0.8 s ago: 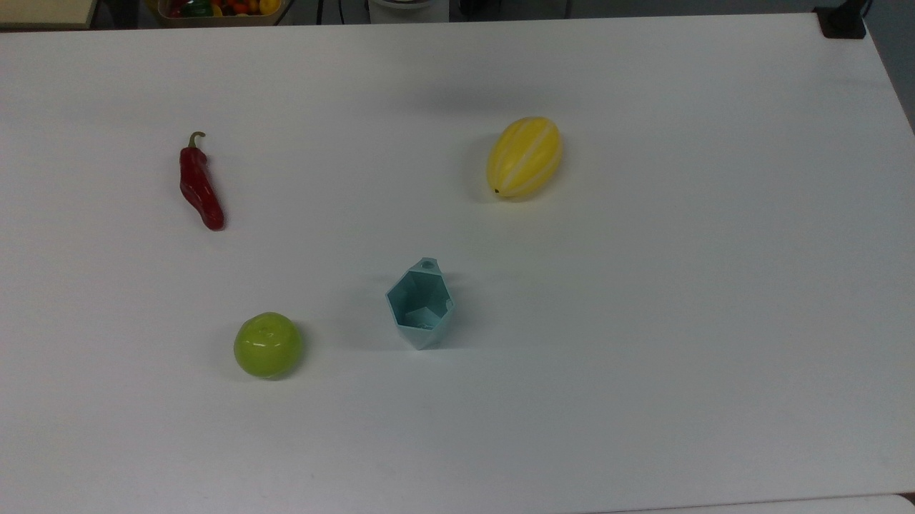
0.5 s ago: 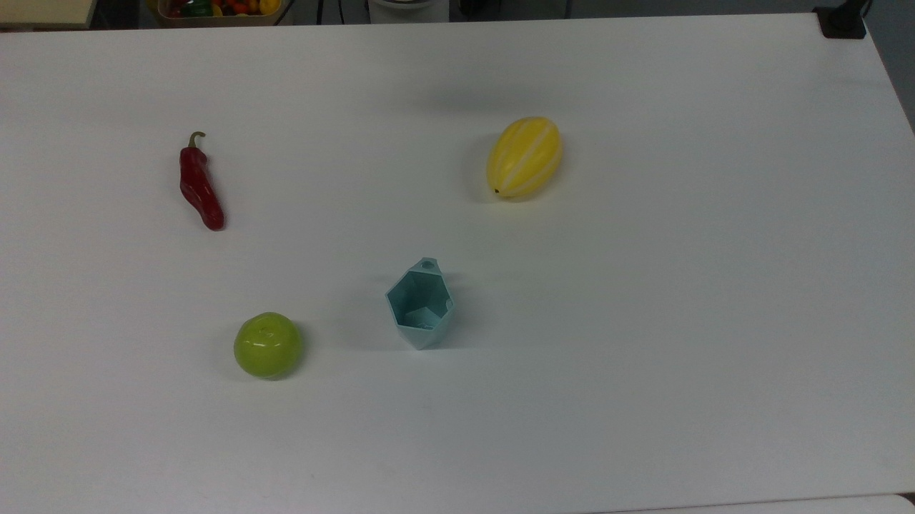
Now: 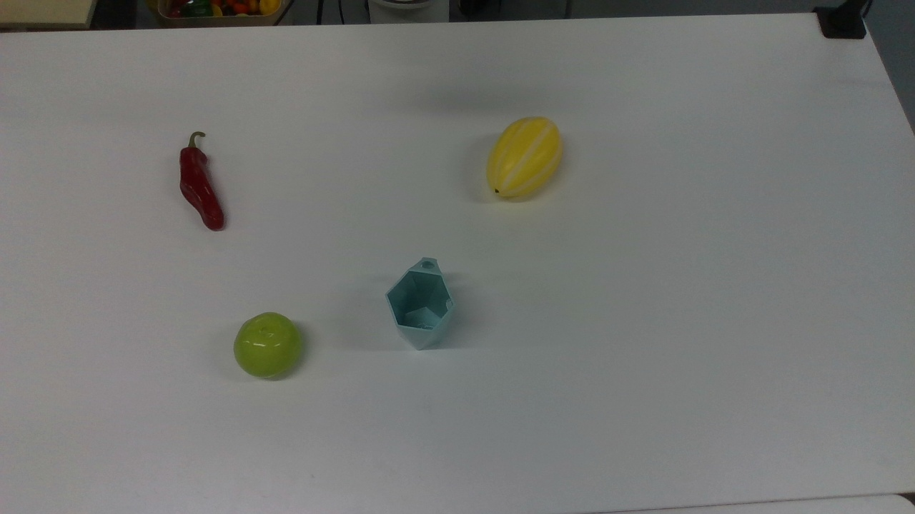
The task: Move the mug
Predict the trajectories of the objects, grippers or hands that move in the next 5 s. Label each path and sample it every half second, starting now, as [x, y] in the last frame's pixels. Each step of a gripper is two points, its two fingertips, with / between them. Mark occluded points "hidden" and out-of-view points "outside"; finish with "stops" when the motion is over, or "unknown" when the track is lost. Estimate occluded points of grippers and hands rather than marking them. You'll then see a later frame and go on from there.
light blue hexagonal mug: [420, 304] [420, 304] [420, 304] [420, 304] [420, 304] [420, 304] [420, 304] [420, 304] [419, 305] [417, 306] [399, 279]
black two-finger gripper: outside outside [346, 86]/[433, 87] [353, 124]/[432, 129] [362, 180]/[430, 188] [369, 223]/[432, 231] [385, 248]/[444, 257] [393, 264]/[450, 274] [403, 264]/[441, 271] [409, 264]/[435, 268] [393, 232]/[421, 237]

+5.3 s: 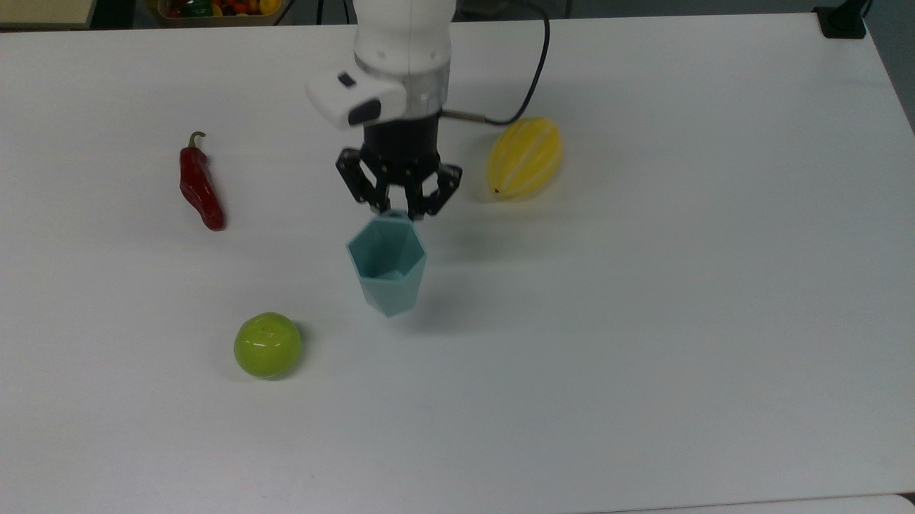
light blue hexagonal mug: [387, 264] [374, 149] [357, 70] [336, 55] [343, 102] [344, 122] [339, 129] stops
black two-finger gripper: [383, 213]/[413, 218] [366, 96]/[399, 102] [337, 18]/[369, 17] [314, 11]/[342, 8] [322, 63]/[350, 60] [326, 84]/[351, 82] [319, 95]/[352, 93] [310, 101]/[365, 98] [290, 56]/[361, 53] outside outside

